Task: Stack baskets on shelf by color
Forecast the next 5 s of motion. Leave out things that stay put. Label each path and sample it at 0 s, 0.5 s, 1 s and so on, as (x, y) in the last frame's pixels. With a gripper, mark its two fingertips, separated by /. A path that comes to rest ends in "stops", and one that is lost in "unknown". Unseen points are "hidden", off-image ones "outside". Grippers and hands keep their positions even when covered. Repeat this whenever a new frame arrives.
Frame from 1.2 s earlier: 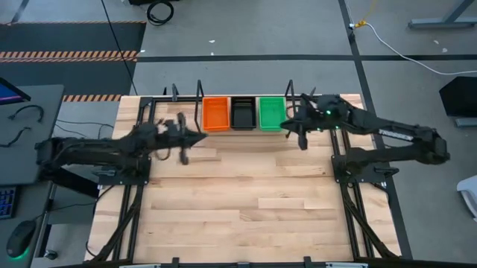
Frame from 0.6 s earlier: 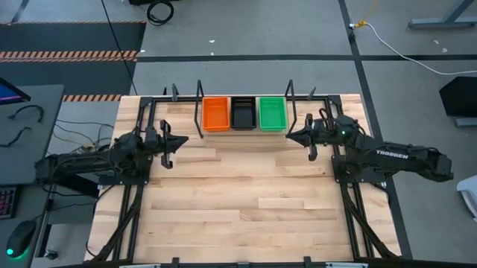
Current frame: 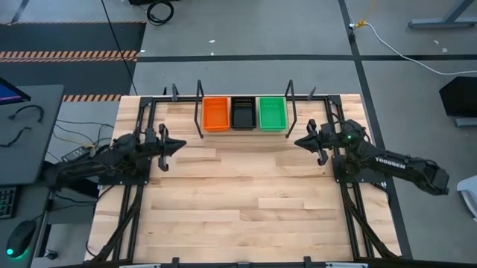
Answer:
robot's left gripper: (187, 142)/(187, 142) (186, 146)/(186, 146) (186, 147)/(186, 147) (186, 147)/(186, 147) (186, 147)/(186, 148) (186, 149)/(186, 149) stops
robot's right gripper: (294, 142)/(294, 142) (296, 143)/(296, 143) (296, 145)/(296, 144) (290, 145)/(290, 145) (290, 146)/(290, 146) (297, 149)/(297, 149) stops

